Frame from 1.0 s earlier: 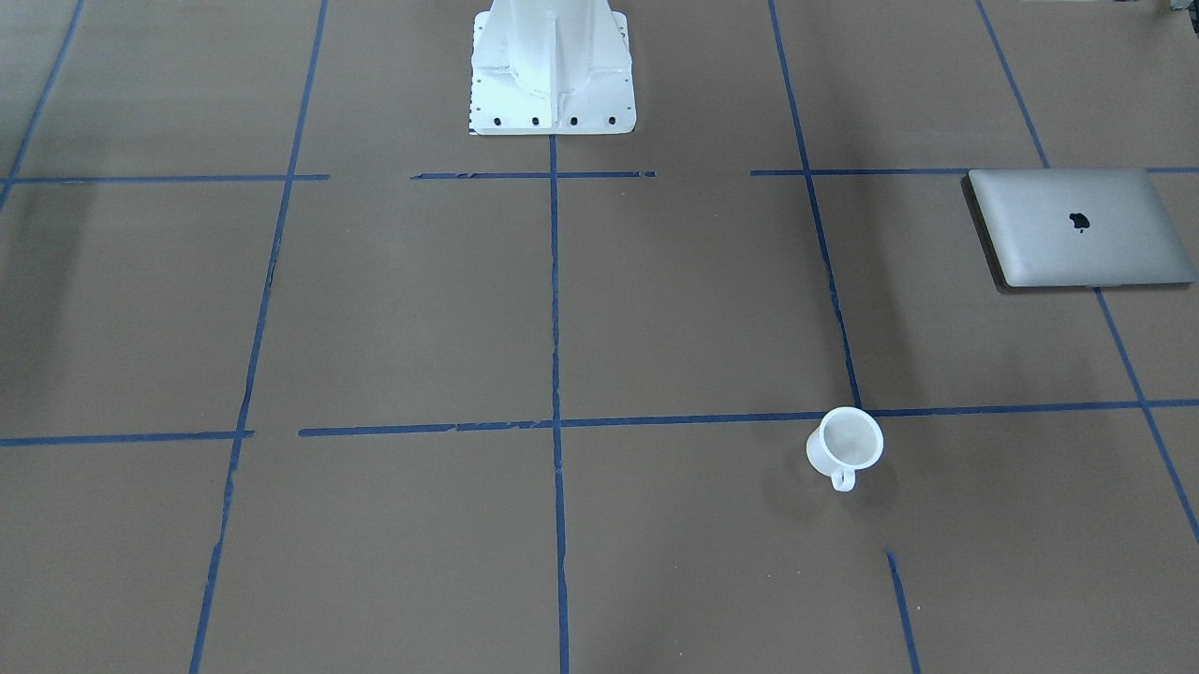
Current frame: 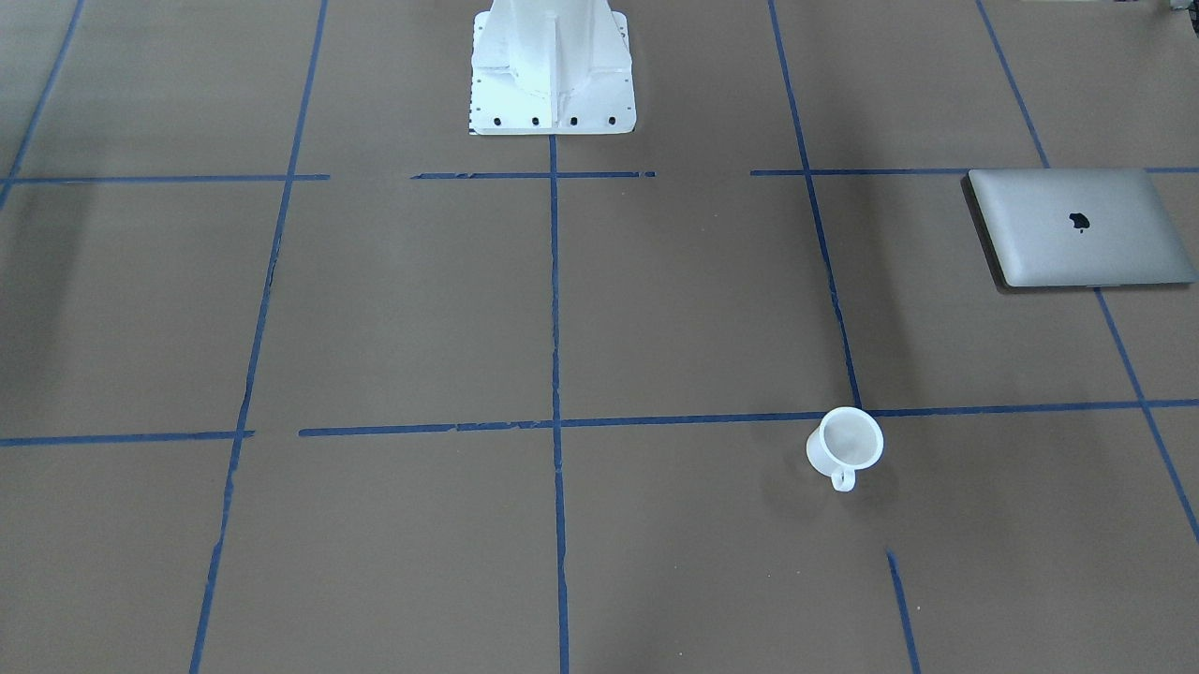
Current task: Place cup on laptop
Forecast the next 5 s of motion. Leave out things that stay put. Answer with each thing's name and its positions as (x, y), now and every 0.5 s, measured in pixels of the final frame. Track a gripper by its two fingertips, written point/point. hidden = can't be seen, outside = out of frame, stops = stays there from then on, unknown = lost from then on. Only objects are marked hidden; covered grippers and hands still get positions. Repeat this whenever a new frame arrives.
white cup: (845, 446) (845, 446) (845, 446) (845, 446) (845, 446) (845, 446) (882, 431) (922, 415) (991, 359) (1075, 282) (1148, 216)
black robot gripper: outside outside outside (924, 436)/(975, 443) (876, 455)/(924, 460) (828, 474)/(873, 478) (869, 461)/(902, 465) (918, 445)/(938, 449) (993, 387)/(1007, 391) (1081, 307)/(1094, 311) (1158, 238)/(1169, 242)

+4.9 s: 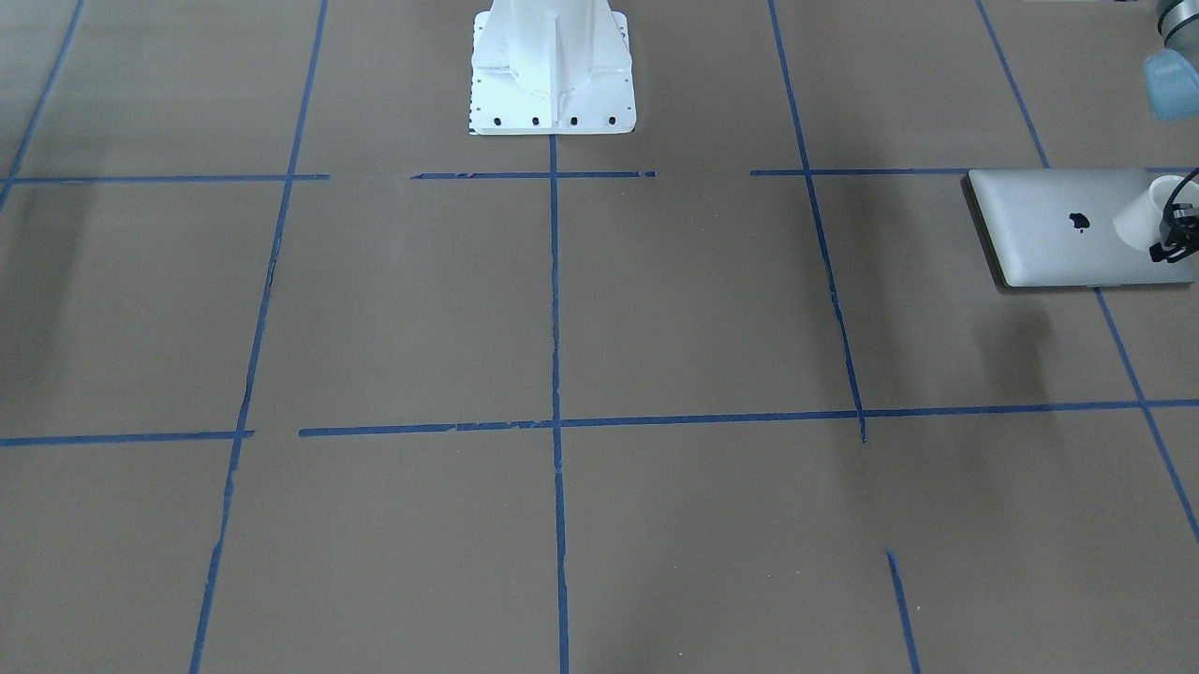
white cup: (1148, 215) (1148, 219) (1135, 219) (1111, 216) stops
black robot gripper: (1158, 238)/(1169, 241) (1158, 240)/(1169, 244) (1142, 240)/(1153, 244) (1116, 238)/(1127, 242) (1101, 240)/(1141, 249) (1094, 241)/(1150, 253) outside outside outside outside outside

